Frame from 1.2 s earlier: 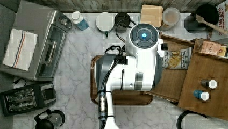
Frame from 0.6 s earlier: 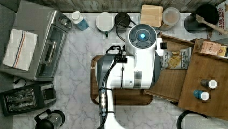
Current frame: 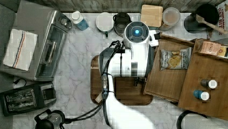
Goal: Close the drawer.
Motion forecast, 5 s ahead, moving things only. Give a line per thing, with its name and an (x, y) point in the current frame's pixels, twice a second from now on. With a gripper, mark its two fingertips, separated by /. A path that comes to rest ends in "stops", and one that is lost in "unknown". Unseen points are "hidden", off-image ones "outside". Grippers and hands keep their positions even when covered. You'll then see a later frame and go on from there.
wooden drawer with black handle: (170, 68) (170, 68) (170, 68) (170, 68) (170, 68) (170, 68) (170, 68) (175, 70) (184, 72) (197, 75) (204, 77)
bag of potato chips: (176, 59) (176, 59) (176, 59) (176, 59) (176, 59) (176, 59) (176, 59) (181, 60) (189, 63) hidden hidden
gripper: (136, 51)/(133, 50) (136, 53)/(133, 52) (138, 54)/(136, 53) (138, 50)/(135, 50) (136, 51)/(133, 50) (136, 53)/(133, 53) (137, 57)/(134, 57) (142, 59)/(140, 59) (155, 60)/(152, 60) (170, 64)/(167, 63) (175, 65)/(172, 65)

